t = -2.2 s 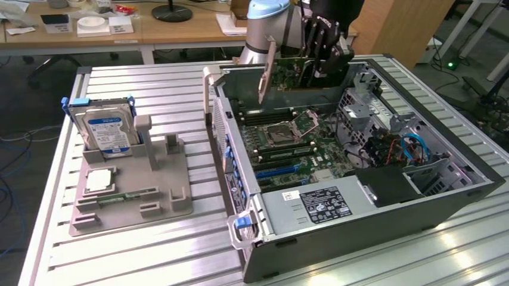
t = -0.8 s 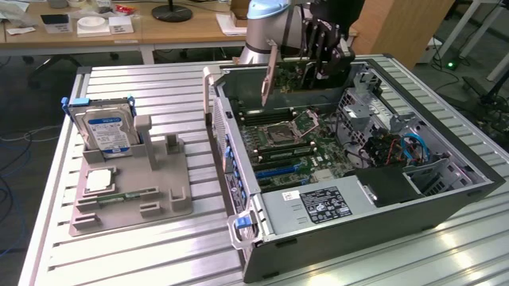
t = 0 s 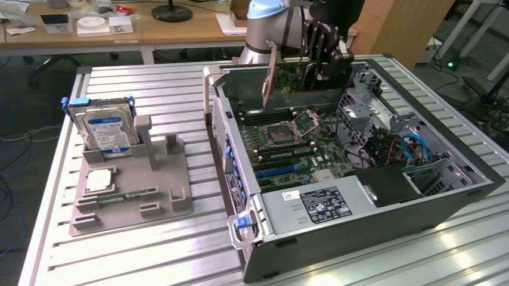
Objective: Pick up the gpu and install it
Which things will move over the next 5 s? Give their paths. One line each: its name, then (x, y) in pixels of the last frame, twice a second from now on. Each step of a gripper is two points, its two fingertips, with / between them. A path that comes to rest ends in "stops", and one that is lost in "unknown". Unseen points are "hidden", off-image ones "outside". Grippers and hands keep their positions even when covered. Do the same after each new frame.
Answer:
green graphics card with metal bracket: (309, 76) (308, 78) (308, 81) (307, 84) (307, 86) (307, 87) (307, 87) (307, 88) (307, 91) (307, 94) (308, 97)
gripper: (312, 82)/(315, 88) (312, 84)/(315, 90) (312, 87)/(315, 93) (311, 89)/(314, 95) (310, 91)/(314, 97) (310, 92)/(313, 98) (309, 93)/(313, 99) (309, 93)/(313, 99) (310, 95)/(313, 102) (310, 98)/(314, 104) (311, 101)/(315, 107)

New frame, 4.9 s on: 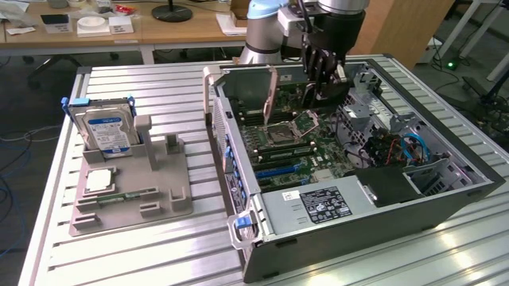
green graphics card with metal bracket: (308, 96) (308, 100) (307, 103) (306, 106) (306, 108) (306, 110) (306, 113) (306, 114) (305, 116) stops
gripper: (311, 100)/(315, 106) (313, 104)/(317, 111) (312, 107)/(316, 113) (310, 109)/(314, 116) (310, 111)/(314, 117) (310, 114)/(314, 121) (309, 116)/(313, 123) (309, 118)/(313, 124) (309, 119)/(312, 125) (306, 121)/(310, 127) (305, 122)/(309, 128)

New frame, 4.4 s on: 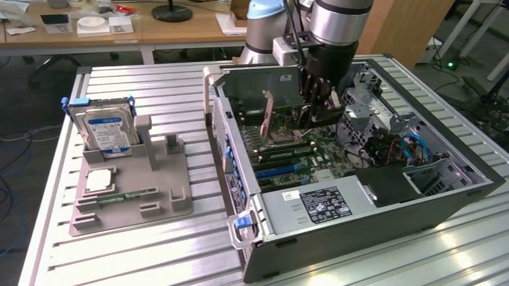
green graphics card with metal bracket: (304, 118) (303, 119) (302, 120) (301, 121) (300, 122) (299, 124) (298, 125) (298, 127) stops
gripper: (307, 120)/(310, 127) (305, 121)/(309, 128) (305, 122)/(309, 129) (305, 123)/(308, 129) (303, 124)/(307, 130) (303, 125)/(307, 132) (303, 127)/(307, 134) (303, 129)/(307, 136) stops

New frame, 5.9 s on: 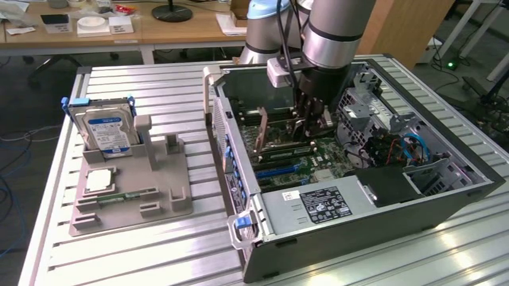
green graphics card with metal bracket: (296, 132) (296, 133) (295, 133) (295, 134) (295, 134) (295, 134) (295, 135) (294, 136) (292, 138) (290, 140) (288, 143)
gripper: (301, 133)/(305, 140) (301, 134)/(305, 140) (300, 134)/(304, 141) (299, 135)/(303, 142) (299, 135)/(302, 142) (299, 135)/(302, 142) (299, 135)/(302, 142) (298, 137)/(301, 144) (296, 139)/(299, 146) (294, 142)/(297, 149) (292, 144)/(296, 151)

